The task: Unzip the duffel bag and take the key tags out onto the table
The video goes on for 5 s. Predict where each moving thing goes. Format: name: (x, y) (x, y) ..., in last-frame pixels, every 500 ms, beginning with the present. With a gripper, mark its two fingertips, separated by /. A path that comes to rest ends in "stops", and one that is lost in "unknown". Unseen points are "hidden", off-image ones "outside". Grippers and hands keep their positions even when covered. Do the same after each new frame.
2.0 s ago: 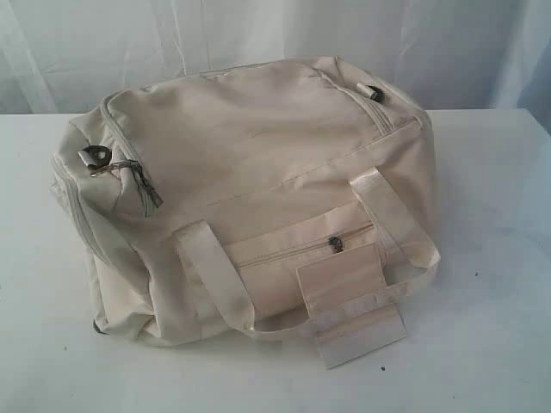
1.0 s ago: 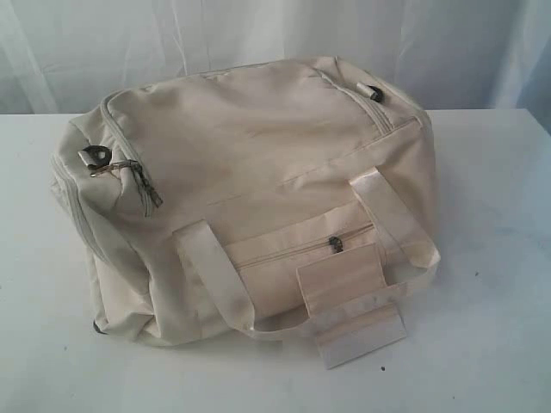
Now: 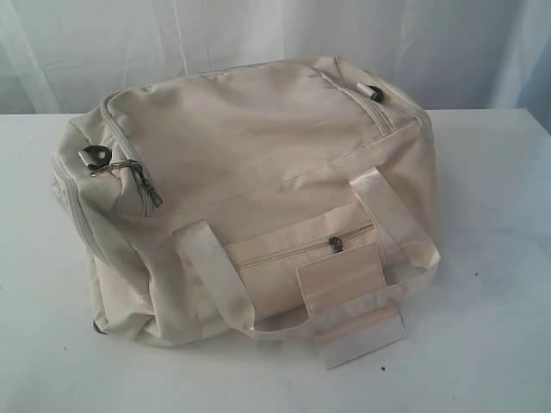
robot's left gripper: outside outside outside outside outside (67, 221)/(68, 223) (231, 288)/(237, 312) (285, 285)/(303, 350) (275, 207)/(298, 272) (176, 219)/(193, 279) (200, 226)/(216, 281)
robot's right gripper: outside outside outside outside outside outside (510, 195)/(510, 195) (450, 222)/(450, 222) (448, 222)/(448, 222) stops

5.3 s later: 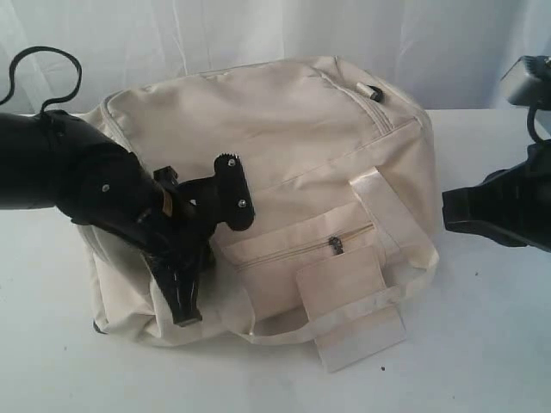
cream duffel bag: (247, 202) (247, 202) (247, 202) (247, 202) (247, 202) (253, 215) (256, 230) (256, 245) (256, 247) stops
robot's left gripper: (210, 261)/(211, 265) (180, 302)/(181, 306) (68, 178)/(71, 181) (74, 167)/(76, 169) (71, 178)/(73, 180) (72, 171)/(74, 172) (74, 180)/(76, 182) (87, 195)/(96, 228) (104, 219)/(109, 264) (94, 235)/(96, 280) (96, 240)/(99, 283)
robot's right gripper: (446, 219)/(446, 219) (430, 209)/(430, 209) (334, 198)/(334, 198) (217, 246)/(240, 221) (196, 287)/(239, 243) (232, 311)/(235, 308) (250, 339)/(253, 336) (266, 375)/(268, 372) (240, 383)/(268, 353) (197, 313)/(234, 273) (143, 299)/(183, 257)

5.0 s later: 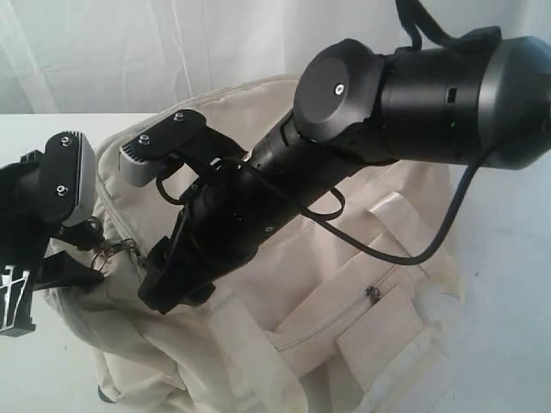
robot's left gripper: (96, 240)/(99, 283) (108, 247)/(114, 287) (113, 247)/(114, 252) (101, 233)/(102, 238) (99, 212)/(100, 217) (92, 203)/(94, 208) (66, 154)/(69, 158) (133, 121)/(135, 126) (167, 101)/(169, 105) (211, 73)/(213, 77) (264, 67)/(265, 71)
robot's right gripper: (143, 299)/(183, 257) (142, 314)/(182, 272) (142, 315)/(181, 272) (142, 313)/(181, 270) (129, 274)/(176, 229) (132, 280)/(140, 272) (133, 309)/(141, 300) (135, 313)/(143, 305) stops

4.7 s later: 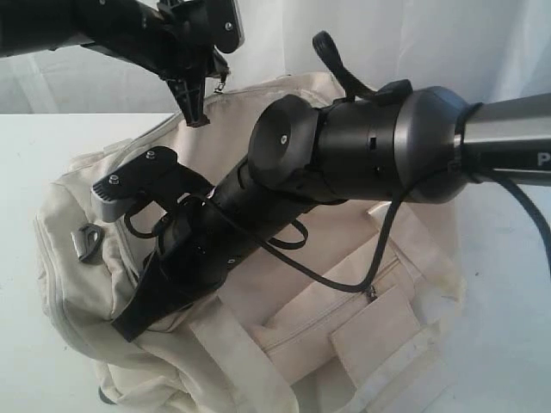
robot's left gripper: (227, 68)/(229, 72) (282, 60)/(283, 64) (306, 59)/(307, 63) (320, 64)/(321, 68) (320, 37)/(337, 93) (226, 77)/(231, 101) (167, 96)/(169, 98) (164, 85)/(166, 86) (167, 99)/(168, 101) (178, 105)/(195, 120) (229, 87)/(242, 110)
robot's right gripper: (135, 314)/(143, 306) (135, 314)/(143, 306) (135, 314)/(143, 305) (135, 314)/(143, 305) (135, 314)/(143, 306) (135, 314)/(143, 306) (125, 326)/(161, 286) (225, 180)/(254, 155) (290, 40)/(313, 33) (293, 67)/(307, 42) (287, 90)/(300, 66)

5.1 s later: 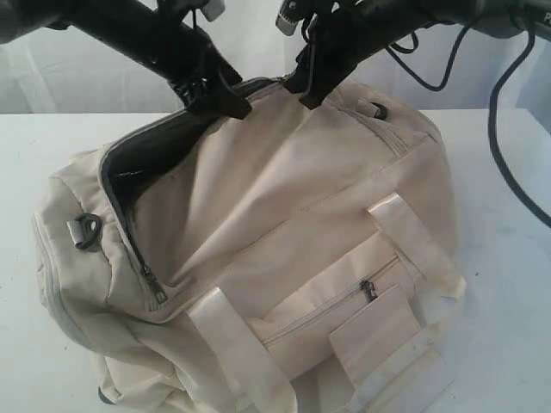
robot's left gripper: (239, 87)/(252, 112) (250, 77)/(271, 111) (257, 108)/(262, 115) (259, 112)/(261, 116) (259, 113)/(261, 116) (259, 112)/(262, 115) (265, 108)/(268, 111) (257, 96)/(260, 99) (256, 98)/(260, 102) (265, 64)/(286, 93) (297, 65)/(314, 97)
robot's right gripper: (288, 90)/(300, 66) (294, 94)/(305, 68) (296, 87)/(305, 60) (284, 96)/(290, 75) (292, 83)/(292, 82) (320, 72)/(320, 71) (348, 69)/(349, 68) (337, 72)/(338, 71) (343, 89)/(345, 88) (338, 81)/(339, 80) (332, 70)/(333, 70)

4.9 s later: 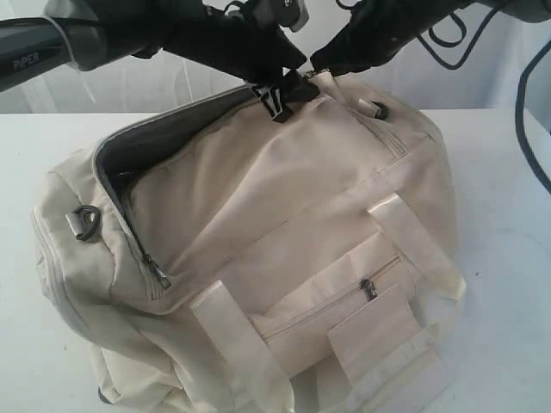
robot's left gripper: (301, 63)/(319, 95) (285, 72)/(303, 104) (276, 72)/(293, 97) (283, 83)/(286, 88) (275, 82)/(279, 87) (263, 76)/(267, 80) (257, 78)/(262, 82) (258, 78)/(262, 83) stops
robot's right gripper: (332, 73)/(333, 72) (331, 68)/(332, 68) (326, 67)/(327, 67) (330, 55)/(331, 55) (344, 70)/(345, 70) (327, 56)/(328, 56) (290, 49)/(291, 49) (291, 32)/(292, 31) (313, 52)/(314, 52) (337, 73)/(338, 73) (346, 80)/(348, 80)

